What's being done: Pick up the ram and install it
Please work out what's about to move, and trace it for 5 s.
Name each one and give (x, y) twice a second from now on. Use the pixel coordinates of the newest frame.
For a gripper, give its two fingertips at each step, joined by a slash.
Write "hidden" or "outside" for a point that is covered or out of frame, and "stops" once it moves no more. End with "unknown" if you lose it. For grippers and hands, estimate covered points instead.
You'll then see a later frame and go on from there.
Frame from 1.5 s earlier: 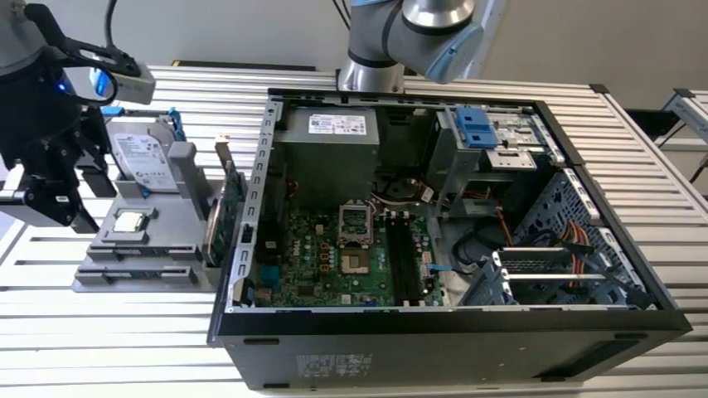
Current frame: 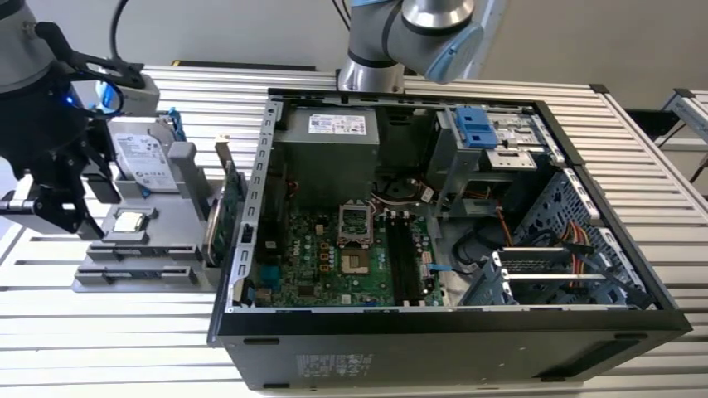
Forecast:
gripper: (113, 184)/(83, 246) (115, 187)/(85, 249) (116, 189)/(87, 251) (117, 192)/(88, 254) (118, 195)/(89, 257) (119, 198)/(91, 259) (121, 200)/(93, 262) (122, 203)/(94, 264) (124, 205)/(96, 267) (125, 208)/(97, 269) (126, 210)/(98, 272)

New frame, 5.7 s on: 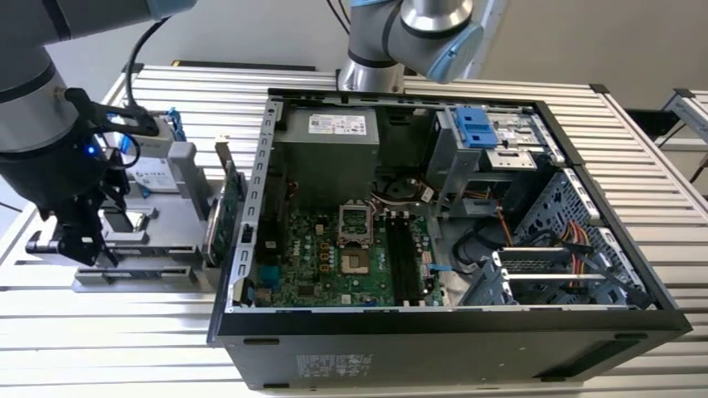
gripper: (127, 214)/(99, 276) (127, 217)/(99, 279) (128, 221)/(100, 283) (129, 223)/(101, 285) (130, 225)/(103, 287) (131, 227)/(104, 288) (132, 228)/(106, 290) (134, 231)/(108, 292) (136, 233)/(110, 294) stops

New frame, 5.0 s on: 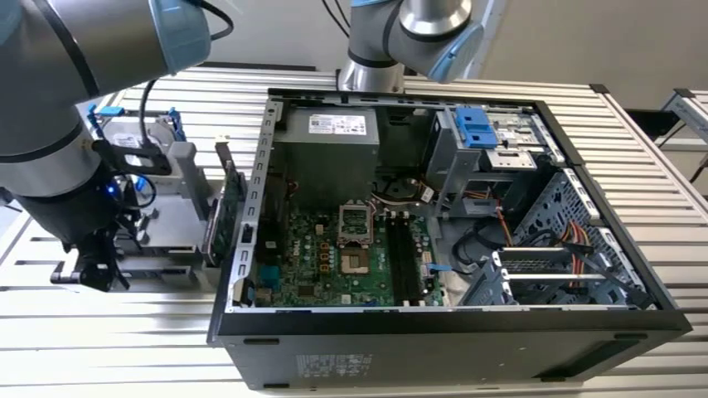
gripper: (137, 239)/(113, 299) (139, 241)/(115, 301) (142, 242)/(119, 302) (145, 242)/(123, 302) (147, 241)/(125, 301) stops

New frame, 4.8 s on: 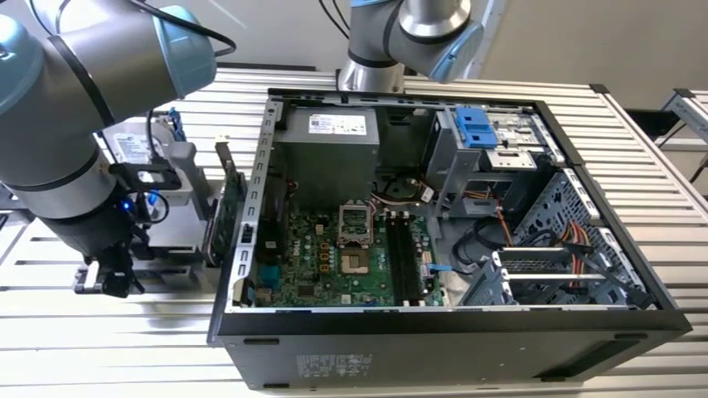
gripper: (149, 244)/(130, 303) (148, 244)/(130, 303) (148, 244)/(130, 303) (148, 244)/(130, 303) (148, 244)/(130, 303) (143, 276)/(143, 276) stops

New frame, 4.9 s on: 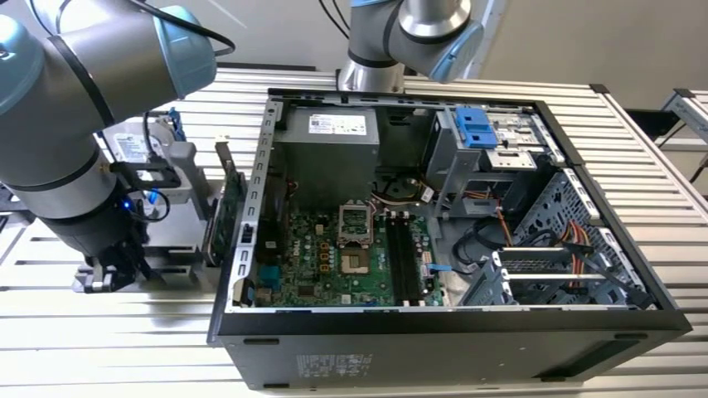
RAM stick: (136, 274) (134, 273) (133, 271) (131, 269) (129, 267) (127, 264) (126, 262) (125, 261) stops
gripper: (143, 276)/(143, 276) (143, 276)/(143, 276) (141, 274)/(141, 274) (140, 272)/(140, 272) (138, 270)/(138, 270) (137, 268)/(137, 268) (135, 266)/(135, 266) (134, 264)/(134, 264) stops

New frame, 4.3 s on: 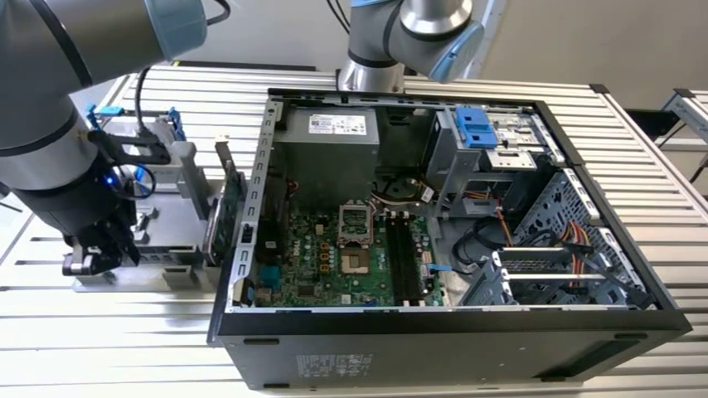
RAM stick: (122, 259) (121, 258) (120, 257) (120, 257) (119, 256) (118, 254) (116, 252) (115, 250) (113, 248) stops
gripper: (132, 261)/(132, 261) (132, 261)/(132, 261) (131, 260)/(131, 260) (131, 259)/(131, 259) (130, 258)/(130, 258) (128, 256)/(128, 256) (127, 254)/(127, 254) (125, 252)/(125, 252) (124, 250)/(124, 250) stops

